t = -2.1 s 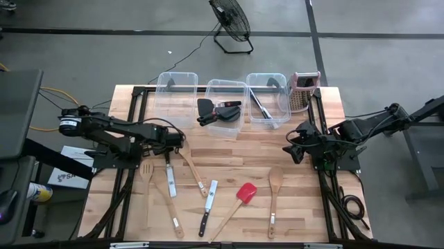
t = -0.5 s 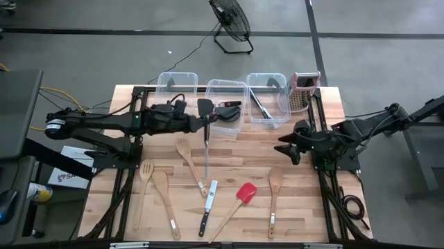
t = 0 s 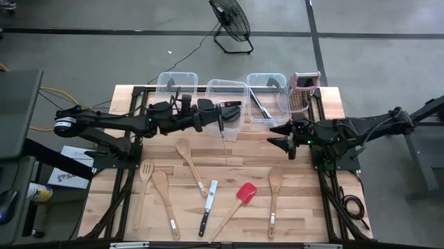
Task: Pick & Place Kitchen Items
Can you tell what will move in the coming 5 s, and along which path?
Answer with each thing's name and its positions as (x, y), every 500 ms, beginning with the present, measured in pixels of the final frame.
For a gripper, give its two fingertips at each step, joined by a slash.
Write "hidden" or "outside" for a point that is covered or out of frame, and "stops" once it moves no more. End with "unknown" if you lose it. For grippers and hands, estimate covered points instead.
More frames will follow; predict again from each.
black-handled knife: (223, 134) (236, 129) (249, 124) (256, 120) (256, 120) (256, 120) (256, 120) (260, 112) (265, 104) (266, 97) (264, 103)
white knife sheath: (225, 151) (237, 145) (249, 139) (253, 139) (234, 163) stops
robot's left gripper: (221, 109)/(221, 110) (236, 109)/(237, 112) (254, 107)/(255, 111) (260, 103)/(261, 107) (260, 104)/(261, 107) (260, 104)/(261, 108) (260, 105)/(260, 109) (256, 96)/(260, 106) (244, 91)/(250, 100) (223, 85)/(230, 95) (216, 93)/(221, 103)
robot's right gripper: (267, 139)/(269, 130) (256, 136)/(257, 126) (256, 129)/(257, 117) (256, 122)/(257, 110) (253, 119)/(254, 107) (252, 117)/(252, 109) (252, 117)/(252, 113) (257, 111)/(257, 107) (264, 85)/(266, 82) (258, 77)/(261, 75) (258, 85)/(261, 83)

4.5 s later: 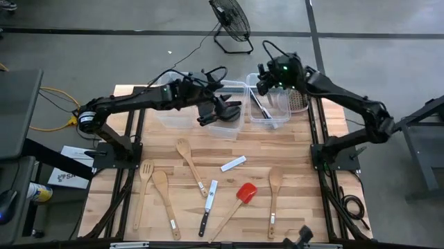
black-handled knife: (266, 97) (264, 103) (264, 107) stops
robot's left gripper: (223, 85)/(230, 95) (216, 93)/(221, 103) (215, 93)/(221, 103) (216, 93)/(221, 104) (215, 94)/(220, 105) (214, 95)/(219, 106) (208, 103)/(214, 112) (204, 124)/(210, 133) (204, 136)/(211, 145) (204, 136)/(211, 145) (205, 140)/(210, 150)
robot's right gripper: (258, 77)/(261, 75) (258, 85)/(261, 83) (257, 89)/(260, 88) (258, 93)/(261, 92) (259, 94)/(263, 92) (257, 92)/(263, 90) (257, 88)/(263, 86) (267, 95)/(271, 91) (272, 110)/(276, 105) (277, 136)/(282, 131) (276, 144)/(282, 141)

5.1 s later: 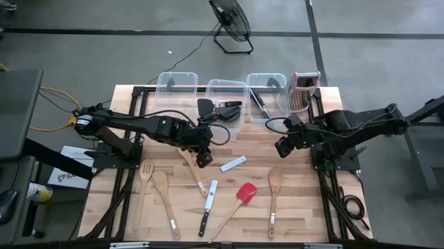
wooden spoon: (274, 201) (274, 201) (274, 201) (274, 201) (274, 201) (274, 201) (273, 198) (271, 196) (268, 180) (264, 149) (266, 100)
robot's left gripper: (206, 142)/(211, 152) (209, 146)/(214, 156) (209, 145)/(213, 156) (210, 145)/(213, 157) (210, 145)/(212, 157) (209, 145)/(212, 157) (209, 145)/(212, 157) (209, 145)/(211, 157) (208, 144)/(210, 156) (213, 127)/(216, 139) (229, 111)/(232, 122)
robot's right gripper: (276, 146)/(282, 142) (279, 163)/(285, 160) (277, 187)/(284, 185) (271, 196)/(283, 195) (269, 203)/(280, 204) (271, 205)/(280, 206) (275, 205)/(278, 206) (271, 204)/(274, 204) (266, 187)/(268, 187) (261, 156)/(263, 155) (263, 108)/(265, 106)

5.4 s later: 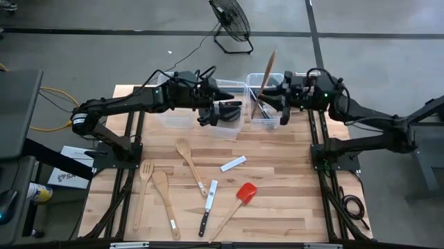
wooden spoon: (264, 83) (253, 80) (245, 76) (240, 73) (239, 73) (238, 75) (229, 75) (200, 71) (181, 71) (178, 78) (176, 82)
robot's left gripper: (234, 97)/(237, 107) (237, 97)/(240, 107) (238, 99)/(240, 109) (238, 100)/(240, 110) (238, 102)/(240, 109) (237, 105)/(238, 109) (225, 100)/(227, 103) (192, 90)/(195, 92) (173, 93)/(177, 95) (168, 100)/(172, 102) (166, 101)/(170, 103)
robot's right gripper: (258, 96)/(259, 93) (248, 94)/(247, 91) (239, 94)/(238, 91) (237, 89)/(236, 86) (236, 90)/(236, 88) (236, 93)/(235, 90) (240, 96)/(238, 87) stops

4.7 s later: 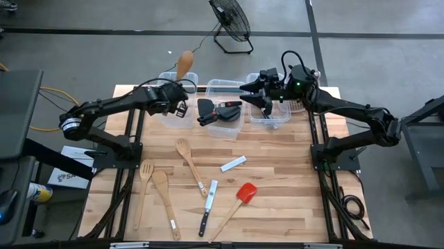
wooden spoon: (178, 81) (175, 83) (176, 85) (178, 87) (179, 89) (180, 92) stops
robot's left gripper: (168, 101)/(171, 102) (166, 101)/(170, 103) (168, 102)/(172, 104) (167, 104)/(172, 106) (170, 107)/(174, 109) (170, 109)/(175, 111) (170, 105)/(175, 108) (165, 101)/(171, 103) (159, 120)/(165, 122) (155, 146)/(162, 148) (149, 168)/(156, 170)

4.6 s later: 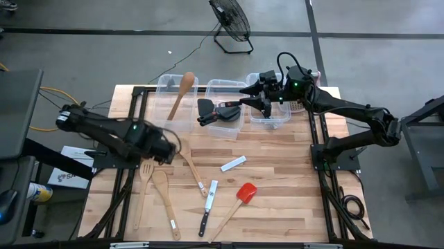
robot's left gripper: (152, 153)/(159, 155) (146, 173)/(153, 174) (140, 184)/(153, 187) (144, 186)/(155, 189) (146, 193)/(158, 194) (139, 191)/(151, 192) (140, 191)/(151, 192) (145, 194)/(154, 196) stops

